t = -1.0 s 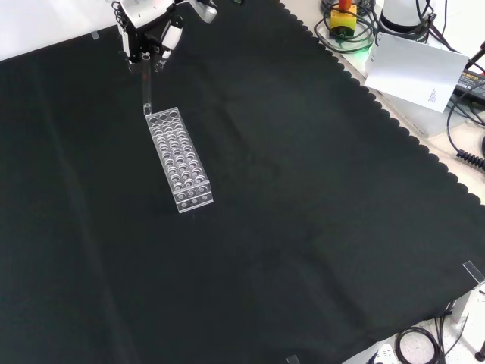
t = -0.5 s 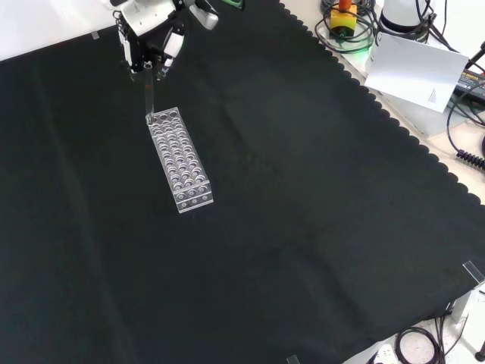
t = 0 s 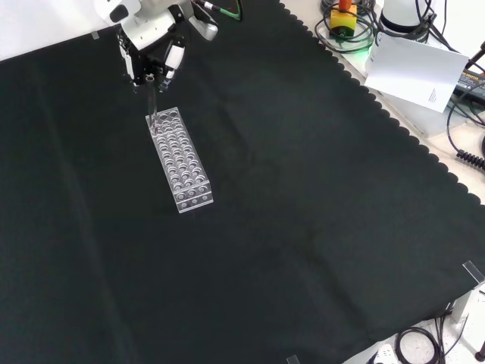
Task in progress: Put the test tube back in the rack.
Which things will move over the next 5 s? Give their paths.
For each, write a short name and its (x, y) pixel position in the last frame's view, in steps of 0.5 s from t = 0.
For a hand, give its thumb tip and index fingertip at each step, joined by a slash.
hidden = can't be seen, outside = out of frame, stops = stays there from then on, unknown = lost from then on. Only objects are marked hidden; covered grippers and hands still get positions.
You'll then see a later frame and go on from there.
clear glass test tube: (152, 105) (155, 111) (158, 116) (158, 118) (157, 121) (157, 122) (158, 124) (159, 126) (159, 128) (159, 130) (159, 133)
white and black robot hand: (160, 88)/(144, 88) (161, 94)/(145, 95) (164, 99)/(147, 102) (164, 101)/(148, 103) (163, 105)/(147, 108) (162, 106)/(146, 109) (163, 107)/(147, 111) (164, 109)/(148, 113) (164, 111)/(149, 116) (164, 114)/(149, 119) (164, 117)/(149, 122)

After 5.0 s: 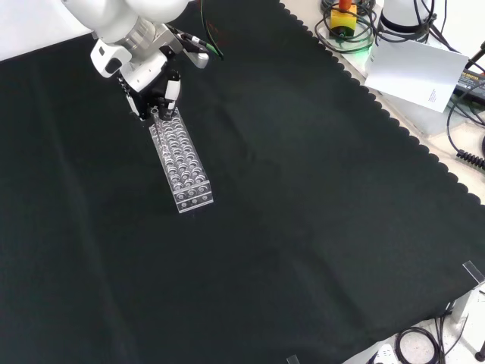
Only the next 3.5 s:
clear glass test tube: (159, 133) (160, 136) (161, 140) stops
white and black robot hand: (164, 117)/(149, 122) (166, 121)/(150, 126) (167, 125)/(151, 131) (167, 128)/(151, 134) (165, 126)/(149, 131) (168, 122)/(147, 130) (170, 120)/(134, 134) (169, 119)/(122, 135)

